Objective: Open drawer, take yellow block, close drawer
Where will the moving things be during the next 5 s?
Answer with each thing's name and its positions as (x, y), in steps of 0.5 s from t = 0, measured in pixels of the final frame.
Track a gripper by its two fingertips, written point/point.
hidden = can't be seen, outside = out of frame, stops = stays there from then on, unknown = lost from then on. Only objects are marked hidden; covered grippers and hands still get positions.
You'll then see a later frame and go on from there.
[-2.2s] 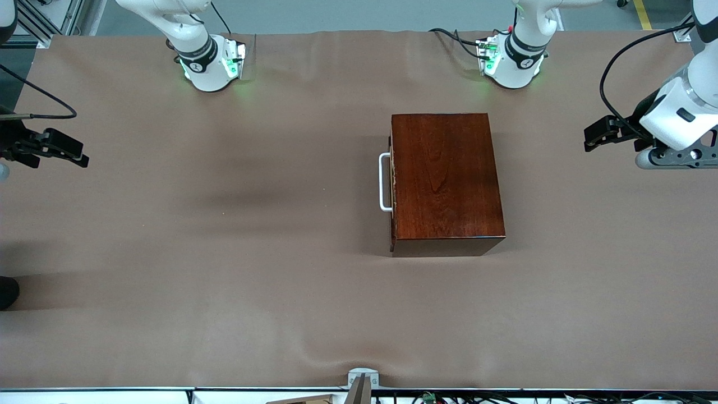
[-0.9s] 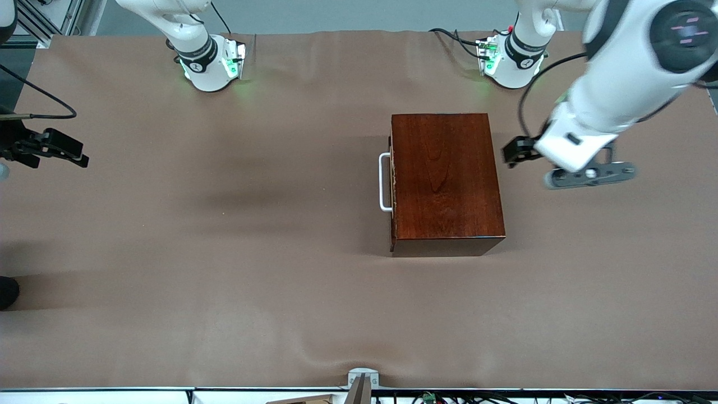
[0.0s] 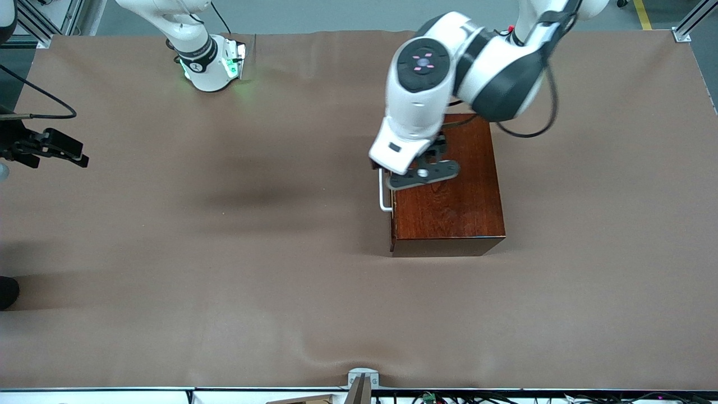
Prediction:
robot's left gripper: (387, 169)/(426, 160) (355, 181)/(391, 172) (345, 187)/(379, 179) (346, 189)/(378, 182) (349, 190)/(381, 182) (354, 189)/(385, 181) (354, 189)/(384, 182) (353, 193)/(383, 186) (352, 194)/(382, 187) (348, 194)/(378, 186) (347, 194)/(376, 184)

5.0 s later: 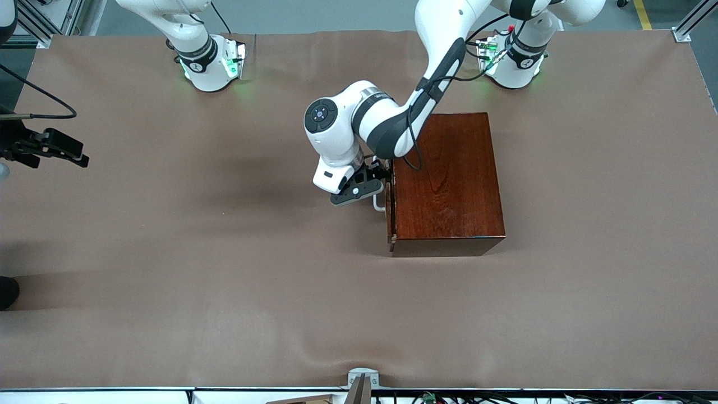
wooden drawer with white handle: (432, 185) (425, 185) (413, 185) (405, 186) (403, 186) (403, 186) (403, 186) (398, 186) (392, 186) stops
yellow block: hidden hidden hidden (392, 211) (390, 212) (390, 212) (390, 212) (386, 212) (378, 213) (372, 213) (372, 213)
robot's left gripper: (347, 194)/(377, 184) (340, 192)/(370, 182) (326, 189)/(357, 182) (317, 187)/(348, 183) (315, 188)/(346, 184) (314, 188)/(346, 186) (314, 187)/(345, 186) (314, 187)/(345, 186) (293, 184)/(326, 185) (287, 188)/(322, 188) (312, 207)/(351, 203)

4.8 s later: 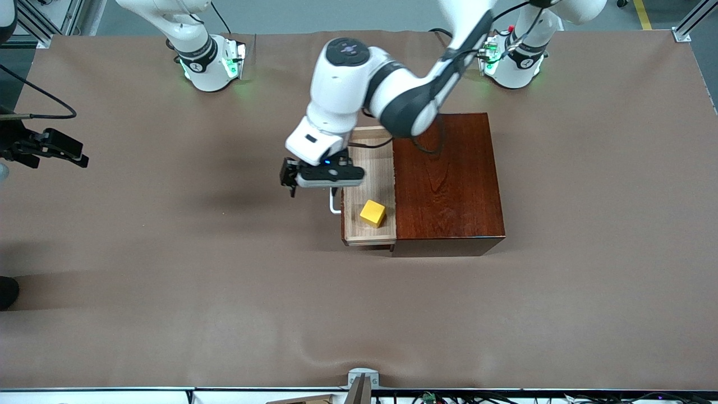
robot's left gripper: (292, 195)/(329, 194) (349, 217)/(388, 208) (453, 250)/(489, 233) (512, 243)/(551, 231) (546, 212)/(588, 207) (590, 176)/(635, 177) (601, 162)/(649, 164) (591, 157)/(639, 160) stops
robot's right gripper: (40, 164)/(85, 163) (42, 164)/(87, 163) (99, 171)/(142, 173) (205, 169)/(237, 189) (287, 160)/(305, 192) (340, 173)/(360, 200) (354, 184)/(377, 206) (356, 191)/(380, 211) (357, 195)/(382, 214) (358, 199)/(383, 217) (358, 201)/(383, 219)

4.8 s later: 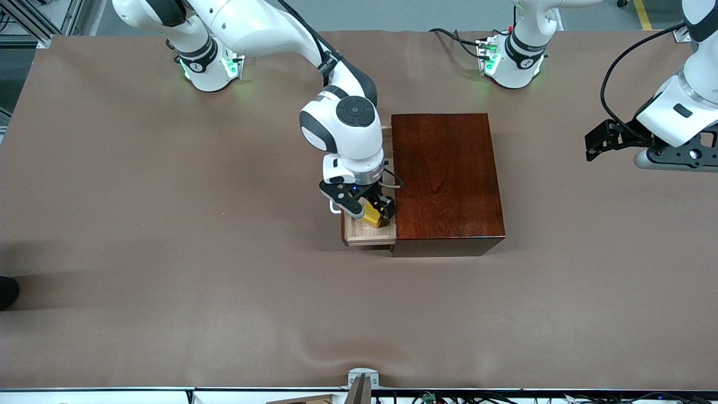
yellow block: (372, 213) (372, 212) (371, 210) (352, 199) (279, 201) (173, 214) (116, 221) (130, 225) (150, 237) (155, 249) (154, 256)
robot's left gripper: (589, 158)/(637, 160) (589, 158)/(637, 160) (588, 158)/(636, 160) (585, 158)/(632, 160) (544, 166)/(588, 160) (498, 174)/(537, 160) (454, 174)/(488, 153) (388, 183)/(415, 158) (342, 190)/(357, 160) (328, 192)/(333, 162) (326, 194)/(328, 163)
robot's right gripper: (358, 200)/(383, 218) (363, 207)/(378, 218) (364, 205)/(379, 216) (357, 189)/(373, 201) (276, 192)/(296, 204) (150, 209)/(173, 215) (99, 216)/(120, 219) (120, 220)/(137, 221) (143, 234)/(159, 235) (145, 252)/(161, 254) (143, 253)/(159, 256)

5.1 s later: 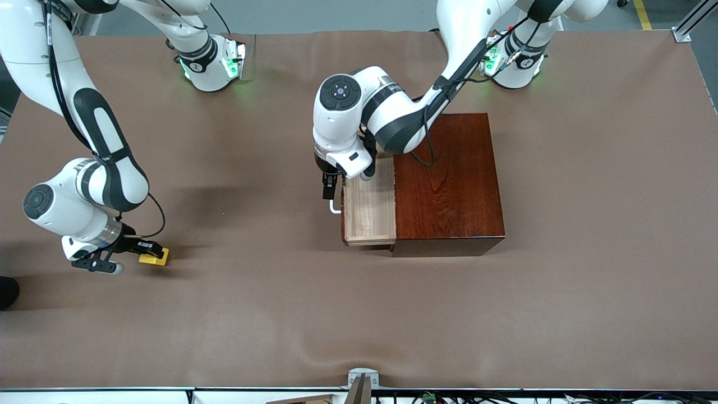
wooden drawer with white handle: (388, 186) (389, 186) (393, 185) (402, 185) (420, 185) (433, 185) stops
robot's left gripper: (327, 194)/(329, 164) (332, 194)/(333, 164) (338, 190)/(339, 160) (352, 190)/(352, 160) (368, 190)/(368, 160) (388, 196)/(385, 165) (389, 198)/(387, 167) (393, 208)/(388, 176) (471, 254)/(463, 216) (550, 292)/(543, 252) (579, 291)/(584, 254)
robot's right gripper: (144, 252)/(159, 255) (136, 252)/(162, 256) (109, 238)/(140, 240) (78, 198)/(115, 198) (55, 157)/(97, 158) (33, 148)/(79, 150) (31, 146)/(78, 149) (32, 146)/(79, 149) (32, 146)/(79, 149) (41, 148)/(87, 149) (38, 149)/(83, 151)

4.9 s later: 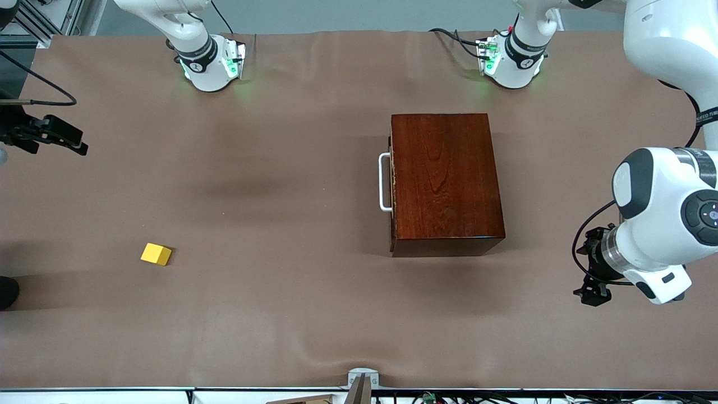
robot's left gripper: (579, 293)/(582, 255) (573, 272)/(591, 240) (576, 234)/(605, 213) (572, 202)/(609, 194) (568, 189)/(608, 185) (584, 177)/(628, 175) (600, 162)/(647, 160) (608, 138)/(657, 136) (598, 140)/(647, 139) (603, 141)/(652, 142) (605, 142)/(653, 142)

